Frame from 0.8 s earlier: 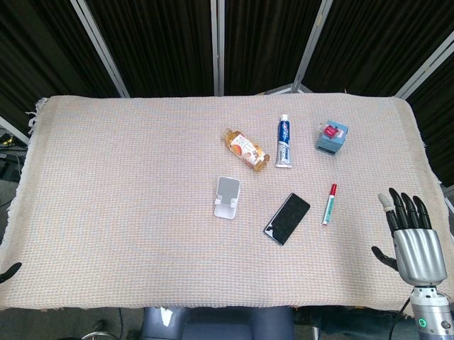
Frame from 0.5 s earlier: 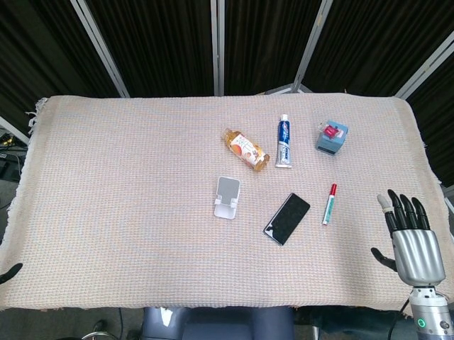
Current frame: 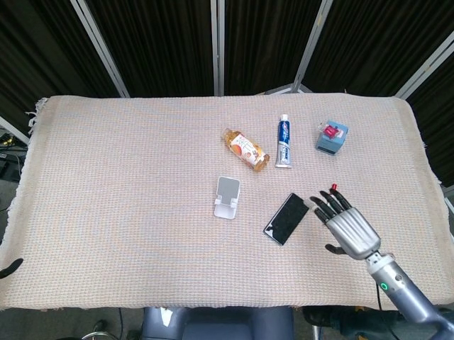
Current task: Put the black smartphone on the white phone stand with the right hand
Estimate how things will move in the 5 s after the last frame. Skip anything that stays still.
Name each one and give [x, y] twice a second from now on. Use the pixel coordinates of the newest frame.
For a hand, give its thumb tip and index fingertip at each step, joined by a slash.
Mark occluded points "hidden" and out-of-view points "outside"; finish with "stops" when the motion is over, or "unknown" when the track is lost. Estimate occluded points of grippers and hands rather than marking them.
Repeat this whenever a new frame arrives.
black smartphone: [287, 219] [287, 219] [287, 219] [287, 219] [287, 219] [283, 215] [268, 194] [241, 176] [224, 183] [229, 184] [230, 184]
right robot hand: [327, 246]/[306, 202] [293, 231]/[267, 210] [291, 230]/[265, 218] [291, 231]/[267, 219] [292, 231]/[268, 220] [287, 228]/[264, 219] [275, 207]/[248, 205] [253, 182]/[223, 188] [238, 185]/[209, 188] [242, 187]/[213, 189] [243, 187]/[214, 189]
left robot hand: [21, 260]/[0, 212] [26, 257]/[5, 205] [26, 255]/[6, 203] [26, 255]/[5, 203] [26, 254]/[4, 202] [23, 253]/[2, 202] stops

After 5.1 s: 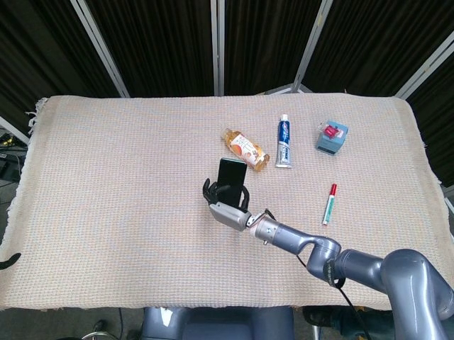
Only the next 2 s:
right robot hand: [243, 187]/[214, 189] [240, 188]/[209, 194] [264, 183]/[227, 182] [301, 194]/[270, 174] [335, 215]/[319, 172]
left robot hand: [20, 254]/[0, 204] [20, 254]/[0, 204] [20, 255]/[0, 205] [23, 258]/[2, 207] [28, 262]/[6, 210]

